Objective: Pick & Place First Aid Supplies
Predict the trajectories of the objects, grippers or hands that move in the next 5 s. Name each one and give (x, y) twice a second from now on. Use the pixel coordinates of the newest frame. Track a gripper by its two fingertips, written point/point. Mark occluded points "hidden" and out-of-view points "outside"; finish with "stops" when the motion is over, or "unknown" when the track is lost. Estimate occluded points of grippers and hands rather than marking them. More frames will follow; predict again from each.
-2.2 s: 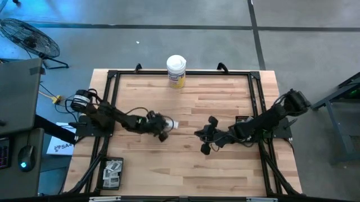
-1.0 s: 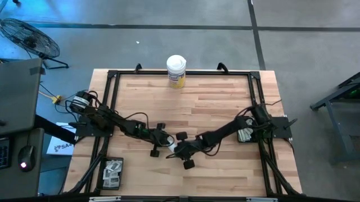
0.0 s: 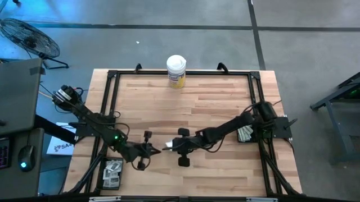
small white packet: (171, 145) hidden hidden hidden hidden hidden hidden hidden (245, 132) stops
robot's right gripper: (173, 150)/(173, 150) (191, 138)/(191, 138) (218, 132)/(218, 132) (238, 132)/(238, 132) (245, 126)/(245, 126) (245, 129)/(247, 127) (240, 130)/(242, 127) (212, 131)/(212, 130) (200, 137)/(200, 137) (207, 121)/(207, 121) (217, 115)/(217, 115)

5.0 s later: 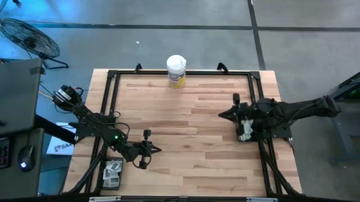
robot's left gripper: (161, 151)/(161, 151) (161, 151)/(161, 151) (161, 150)/(161, 150) (161, 147)/(161, 147) (150, 138)/(150, 139) (143, 121)/(143, 121) (137, 102)/(137, 102) (143, 106)/(143, 106) (143, 112)/(143, 112) stops
robot's right gripper: (217, 115)/(217, 115) (236, 113)/(236, 113) (230, 120)/(230, 120) stops

